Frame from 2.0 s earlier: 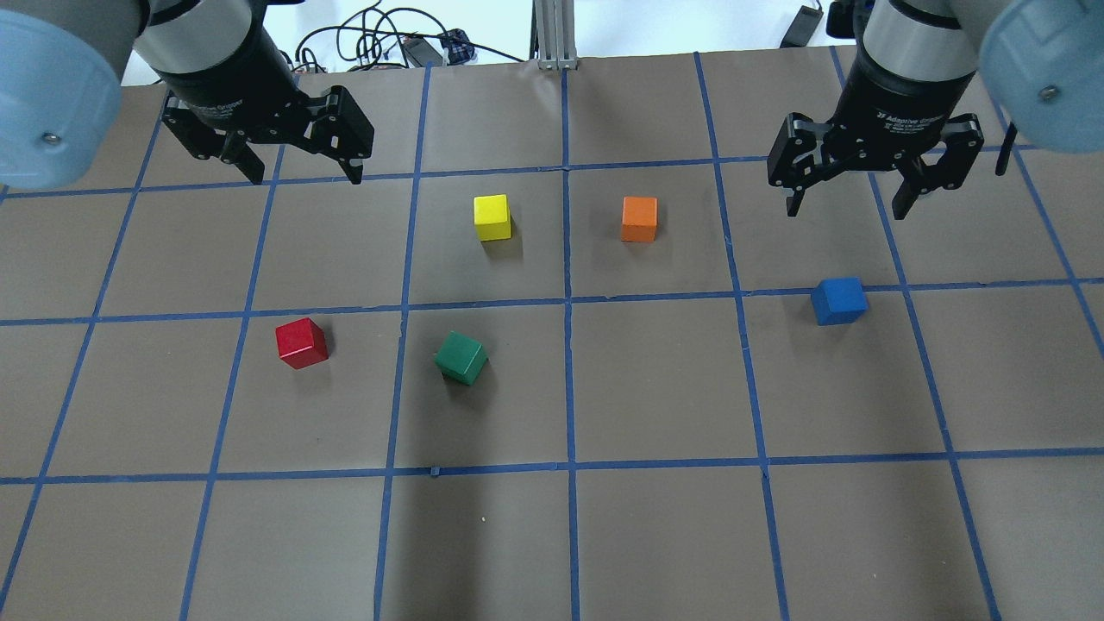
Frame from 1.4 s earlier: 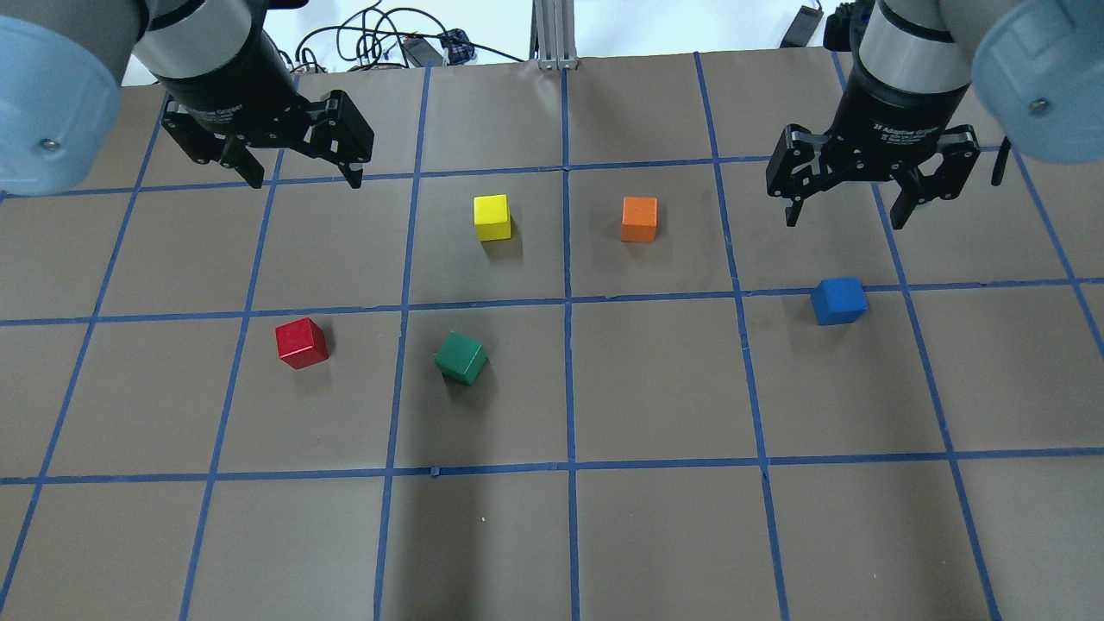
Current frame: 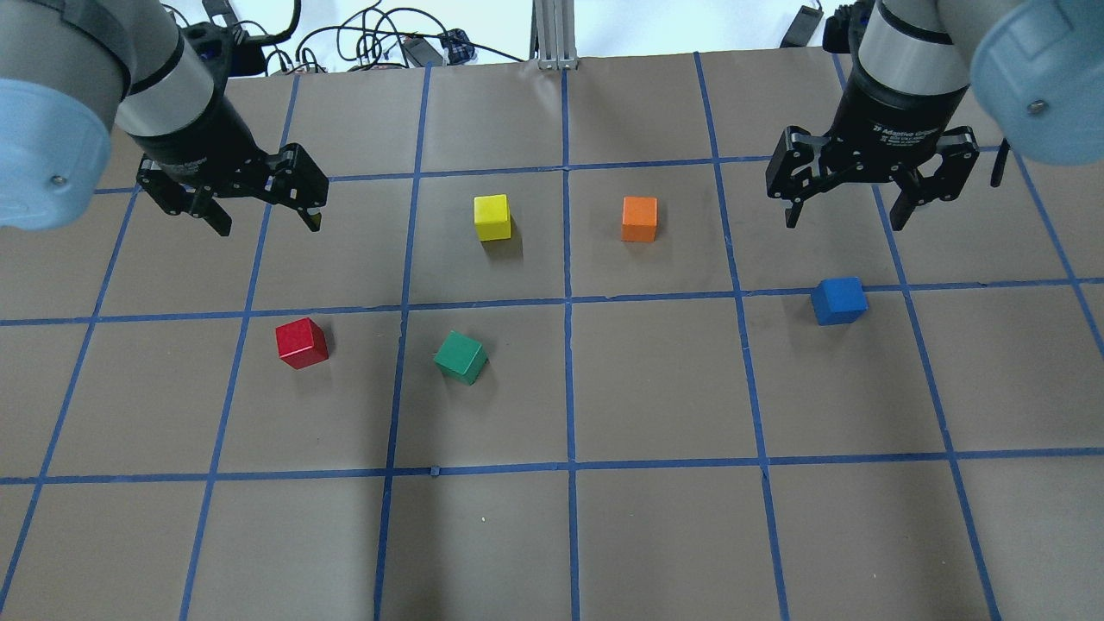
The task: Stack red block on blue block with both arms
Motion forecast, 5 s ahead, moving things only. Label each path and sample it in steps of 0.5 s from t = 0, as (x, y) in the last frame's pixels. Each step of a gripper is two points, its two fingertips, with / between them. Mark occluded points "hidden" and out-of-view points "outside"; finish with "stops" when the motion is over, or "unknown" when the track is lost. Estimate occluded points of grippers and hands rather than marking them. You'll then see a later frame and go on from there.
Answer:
red block: (302, 343) (302, 343) (302, 343) (308, 338) (320, 316) (436, 262) (525, 261) (565, 283) (571, 293) stops
robot's left gripper: (232, 229)/(314, 224) (236, 294)/(304, 283) (270, 338)/(331, 328) (290, 346)/(325, 340) (302, 320)/(337, 316) (413, 253)/(450, 253) (522, 261)/(559, 262) (550, 287)/(585, 289) (548, 288)/(593, 290) (523, 253)/(586, 254) (412, 211)/(483, 209)
robot's right gripper: (793, 221)/(890, 224) (793, 221)/(889, 224) (793, 222)/(889, 224) (793, 222)/(889, 225) (793, 222)/(889, 225) (793, 222)/(889, 225) (800, 217)/(896, 218) (802, 187)/(897, 188) (801, 182)/(896, 184) (797, 188)/(891, 189) (786, 201)/(876, 203)

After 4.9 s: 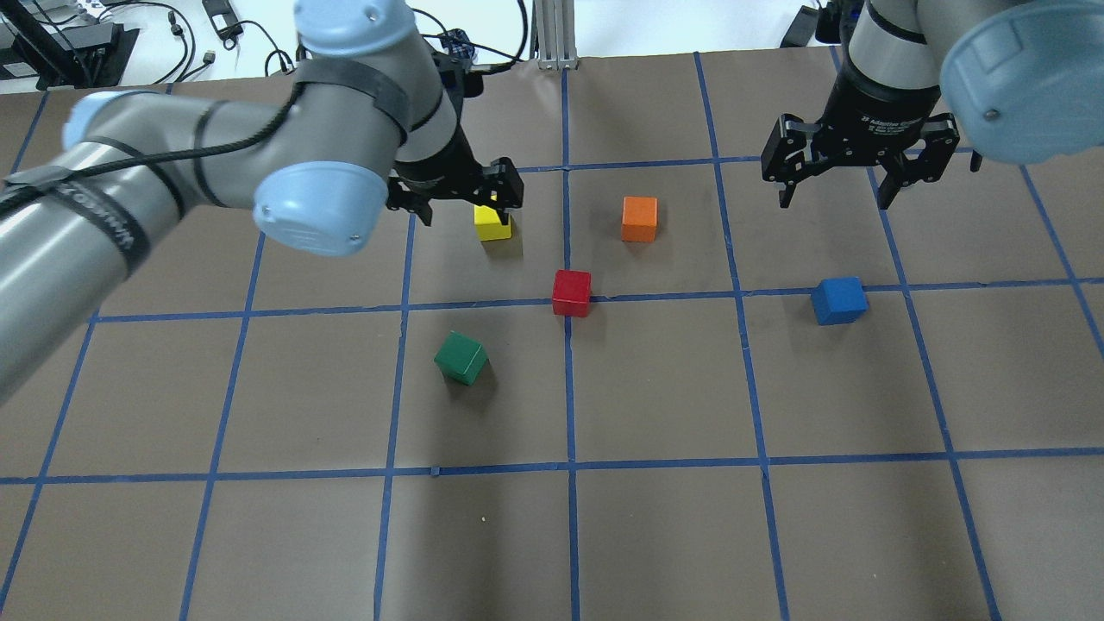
red block: (571, 293) (571, 293) (571, 293) (571, 293) (571, 293) (571, 293) (571, 293) (571, 293) (568, 293) (567, 289) (589, 276)
robot's left gripper: (433, 218)/(503, 217) (308, 180)/(390, 179) (269, 162)/(359, 159) stops
robot's right gripper: (787, 200)/(877, 202) (773, 202)/(859, 203) (718, 198)/(800, 200) (675, 212)/(752, 213) (617, 218)/(687, 222) (596, 233)/(663, 237) (561, 252)/(624, 256) (549, 271)/(609, 274) (539, 283)/(596, 287) (549, 286)/(584, 290) (569, 273)/(606, 276)

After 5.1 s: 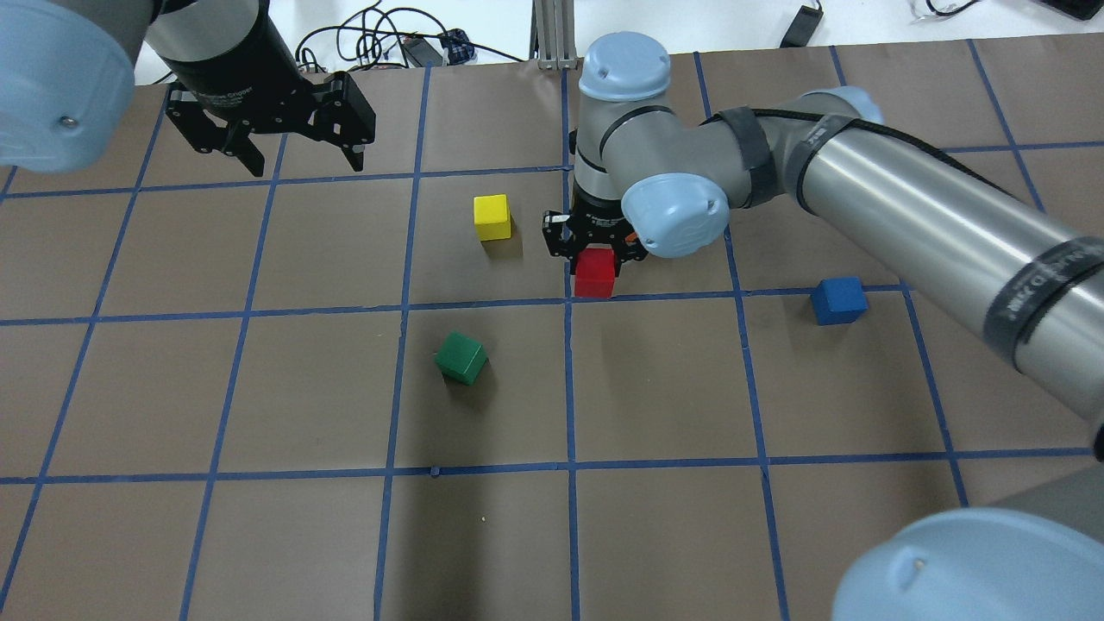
red block: (595, 273) (688, 248) (776, 241) (838, 252) (866, 265) (868, 273) (862, 283) (858, 286) stops
robot's right gripper: (576, 269)/(614, 272) (670, 241)/(712, 243) (748, 241)/(792, 241) (820, 245)/(864, 243) (852, 260)/(892, 256) (847, 270)/(886, 265) (842, 278)/(880, 273) (837, 283)/(875, 279) (837, 283)/(875, 278) (836, 285)/(873, 281) (829, 284)/(884, 278)

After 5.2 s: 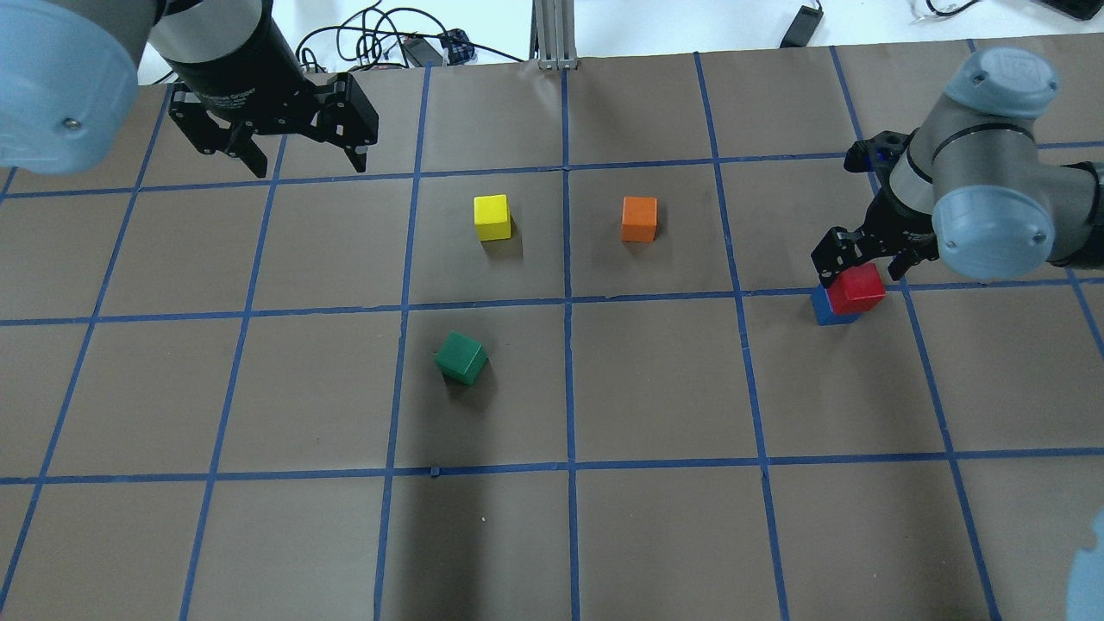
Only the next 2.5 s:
robot's right gripper: (827, 280)/(891, 273) (847, 237)/(917, 231) (869, 187)/(950, 184) (832, 190)/(918, 186) (796, 197)/(884, 193) (784, 213)/(873, 213)

